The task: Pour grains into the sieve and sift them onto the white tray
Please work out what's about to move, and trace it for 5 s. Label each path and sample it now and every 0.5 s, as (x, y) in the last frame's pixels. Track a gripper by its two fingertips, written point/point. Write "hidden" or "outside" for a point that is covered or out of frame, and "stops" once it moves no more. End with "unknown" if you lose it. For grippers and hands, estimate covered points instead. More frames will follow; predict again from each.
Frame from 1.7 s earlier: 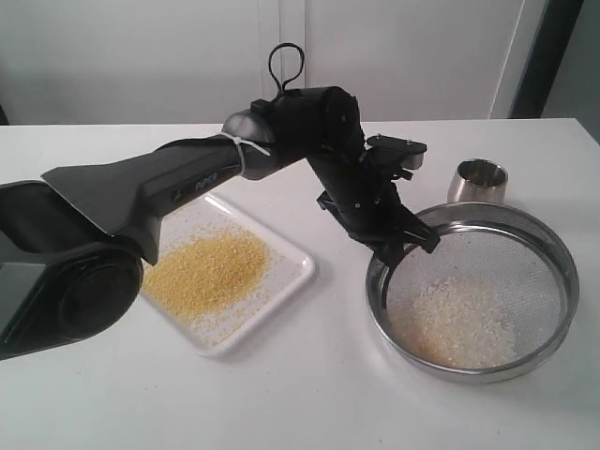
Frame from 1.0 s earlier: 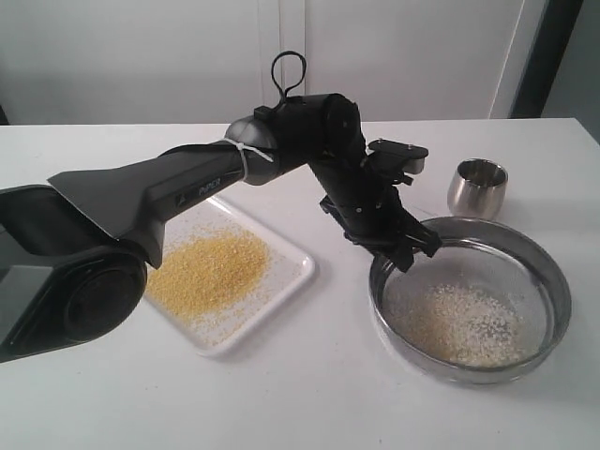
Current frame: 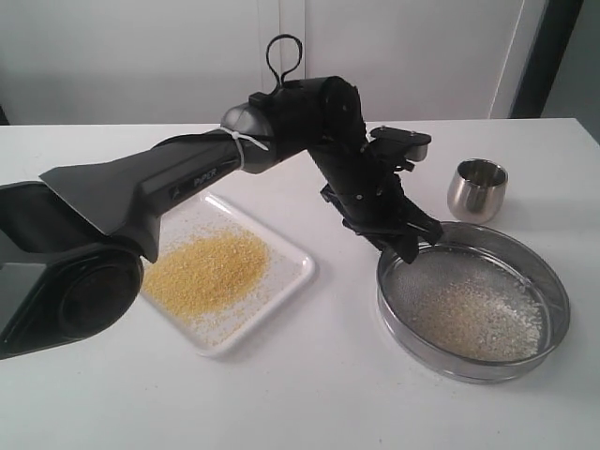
robot's left gripper: (390, 247)/(423, 260) (388, 242)/(391, 243) (344, 218)/(347, 219) (286, 168)/(289, 169) (226, 128)/(229, 128) (131, 127)/(134, 127) (36, 137)/(39, 137) outside/(1, 144) outside/(1, 143) outside outside

